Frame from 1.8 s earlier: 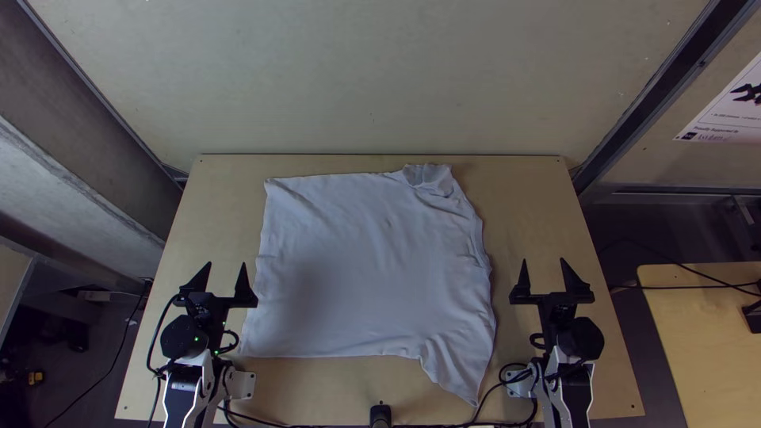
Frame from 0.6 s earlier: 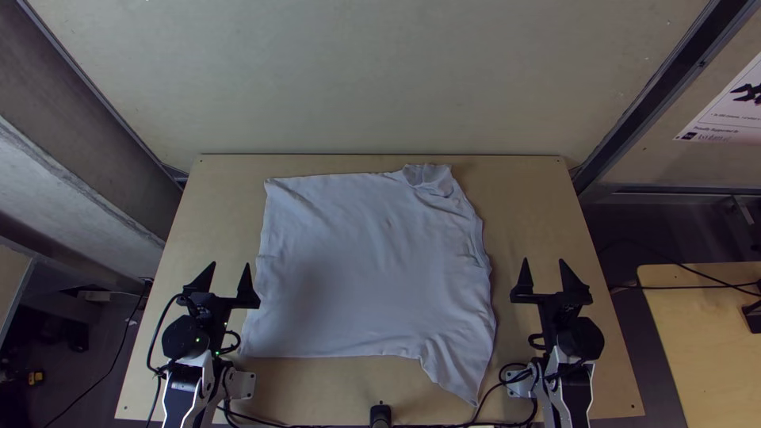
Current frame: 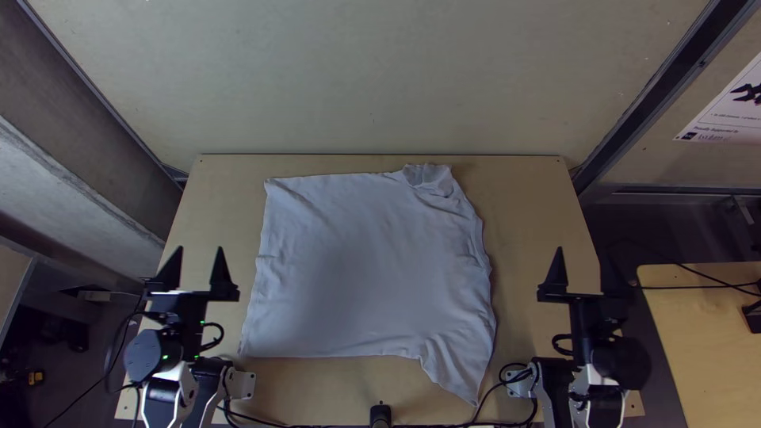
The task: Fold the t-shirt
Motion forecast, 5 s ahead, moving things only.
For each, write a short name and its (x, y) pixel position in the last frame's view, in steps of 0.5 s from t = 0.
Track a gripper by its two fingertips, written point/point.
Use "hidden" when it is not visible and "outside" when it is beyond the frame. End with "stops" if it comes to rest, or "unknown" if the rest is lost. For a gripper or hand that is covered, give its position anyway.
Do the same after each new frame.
robot's left gripper: (186, 243)/(230, 244) (139, 181)/(193, 182) (141, 119)/(196, 120) (197, 121)/(241, 120) (216, 134)/(253, 131) (217, 157)/(250, 151) (223, 165)/(255, 159) (226, 162)/(258, 157) (242, 176)/(271, 173) (250, 181)/(277, 179) (256, 180)/(284, 180)
robot's right gripper: (556, 245)/(601, 248) (608, 190)/(667, 194) (588, 129)/(643, 130) (541, 110)/(585, 113) (487, 128)/(520, 134) (452, 145)/(479, 153) (430, 163)/(456, 171) (429, 165)/(455, 173) (431, 165)/(457, 173) (431, 165)/(456, 172) (442, 160)/(467, 168)

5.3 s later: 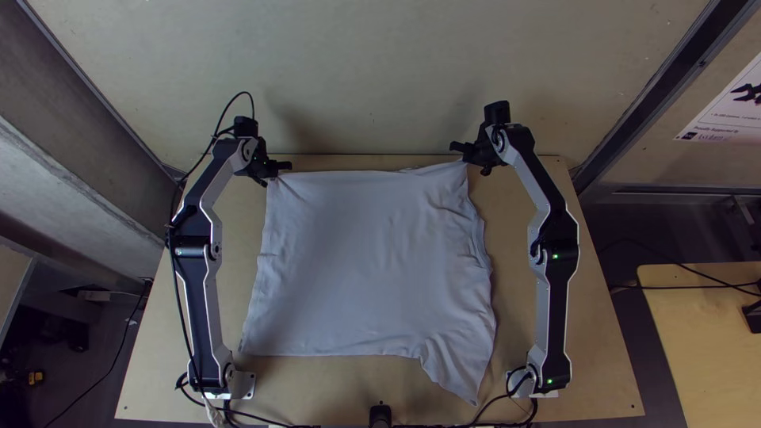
robot's left gripper: (257, 174)/(284, 172) (252, 155)/(279, 148) (249, 173)/(276, 165) (239, 193)/(268, 185) (247, 219)/(275, 213) (245, 228)/(274, 224) (230, 230)/(260, 228) (223, 290)/(255, 295) (223, 322)/(252, 337) (229, 325)/(256, 342) (232, 325)/(258, 342)
robot's right gripper: (452, 154)/(478, 161) (453, 144)/(479, 151) (463, 152)/(492, 159) (465, 188)/(495, 194) (467, 223)/(496, 227) (475, 231)/(504, 236) (503, 234)/(537, 243) (508, 249)/(543, 256) (500, 262)/(534, 267) (494, 276)/(529, 280) (483, 316)/(518, 319)

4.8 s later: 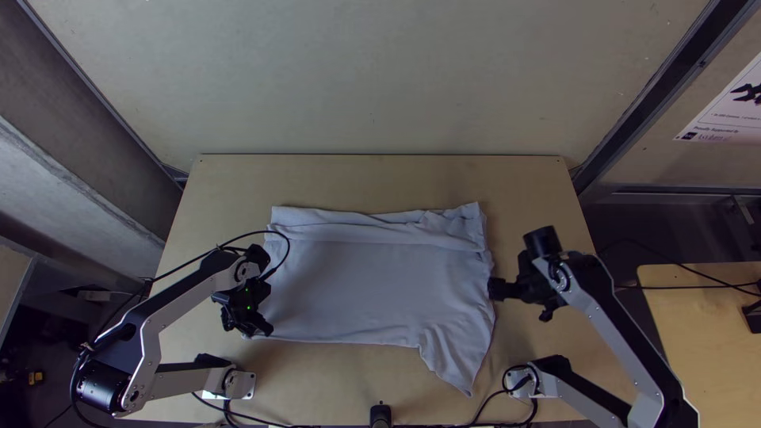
white t-shirt: (375, 283) (375, 283) (375, 283) (376, 282) (379, 276) (380, 261) (379, 250) (378, 246) stops
robot's left gripper: (231, 325)/(258, 342) (231, 325)/(258, 342) (231, 325)/(258, 341) (232, 324)/(259, 340) (246, 302)/(251, 304) (242, 282)/(242, 282) (235, 242)/(264, 250) (257, 222)/(257, 222) (250, 218)/(277, 224) (250, 218)/(277, 217) (242, 229)/(263, 220)
robot's right gripper: (488, 294)/(522, 297) (475, 337)/(509, 339) (469, 355)/(503, 354) (461, 357)/(494, 352) (465, 326)/(498, 325) (478, 297)/(512, 298) (478, 265)/(511, 267) (471, 234)/(502, 237) (467, 227)/(497, 228) (477, 216)/(508, 218) (512, 180)/(548, 187)

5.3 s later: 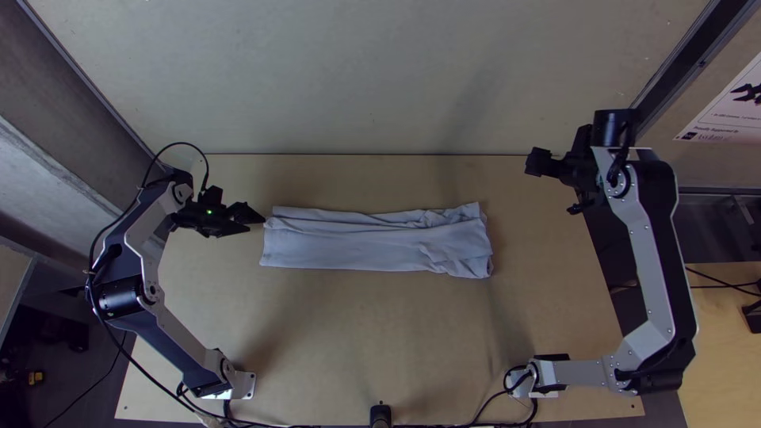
white t-shirt: (378, 241) (380, 241) (385, 241) (357, 237) (285, 231) (255, 229) (270, 228) (290, 228) stops
robot's left gripper: (247, 231)/(265, 221) (270, 237)/(288, 227) (307, 233)/(329, 229) (288, 229)/(315, 228) (194, 220)/(227, 220) (154, 192)/(191, 206) (207, 184)/(240, 204) (262, 194)/(291, 212) (340, 211)/(369, 207) (319, 195)/(349, 189) (247, 156)/(284, 154)
robot's right gripper: (527, 160)/(565, 169) (531, 160)/(570, 170) (533, 165)/(571, 176) (529, 180)/(566, 191) (513, 187)/(549, 198) (513, 189)/(547, 200) (524, 189)/(560, 202) (531, 201)/(566, 215) (526, 214)/(561, 226) (528, 211)/(564, 223) (538, 177)/(580, 181)

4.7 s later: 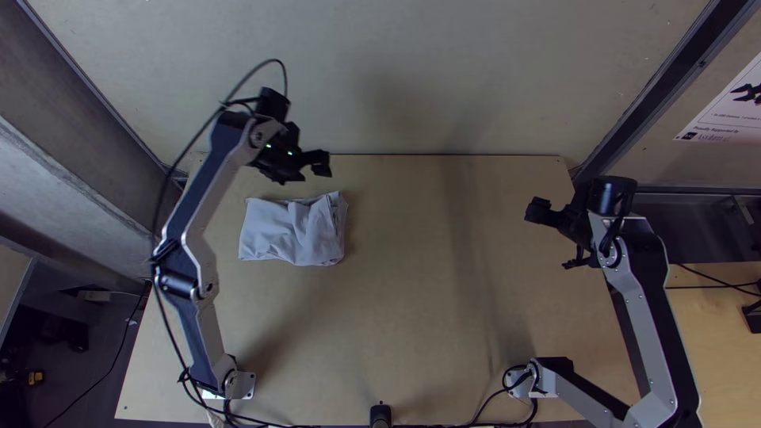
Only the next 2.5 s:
robot's left gripper: (299, 179)/(331, 174) (198, 134)/(239, 130) (124, 147)/(175, 144) (136, 219)/(187, 216) (172, 248)/(216, 247) (204, 266)/(241, 267)
robot's right gripper: (529, 202)/(565, 212) (550, 157)/(595, 161) (596, 138)/(653, 140) (573, 219)/(629, 216) (532, 252)/(577, 249) (515, 260)/(554, 256)

